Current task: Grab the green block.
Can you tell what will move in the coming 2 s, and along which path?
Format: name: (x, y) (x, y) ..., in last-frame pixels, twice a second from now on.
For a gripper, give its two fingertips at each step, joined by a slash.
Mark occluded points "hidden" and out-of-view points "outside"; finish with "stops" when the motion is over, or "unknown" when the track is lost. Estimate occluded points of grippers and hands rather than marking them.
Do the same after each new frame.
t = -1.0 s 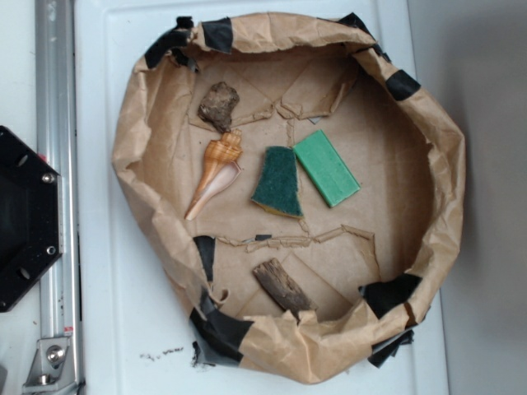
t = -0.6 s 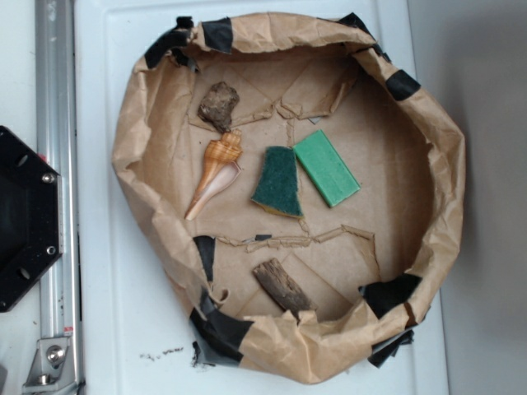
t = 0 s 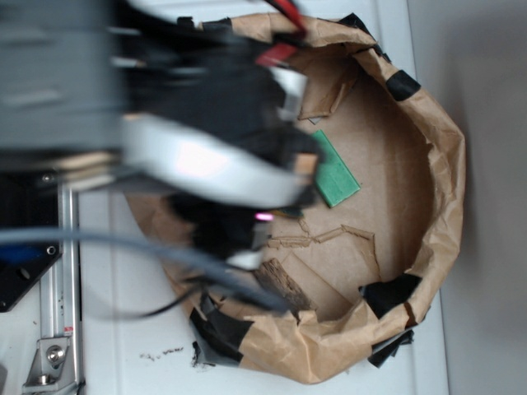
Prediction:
dark green and yellow sponge: (278, 184) (278, 184) (278, 169) (264, 164) (250, 160)
orange spiral seashell: hidden (217, 170) (217, 170) (210, 168) (203, 166)
robot gripper: (231, 174)/(252, 115) (285, 187)/(322, 139) (301, 183)/(340, 138) (290, 176)/(329, 134) (280, 169)/(317, 130)

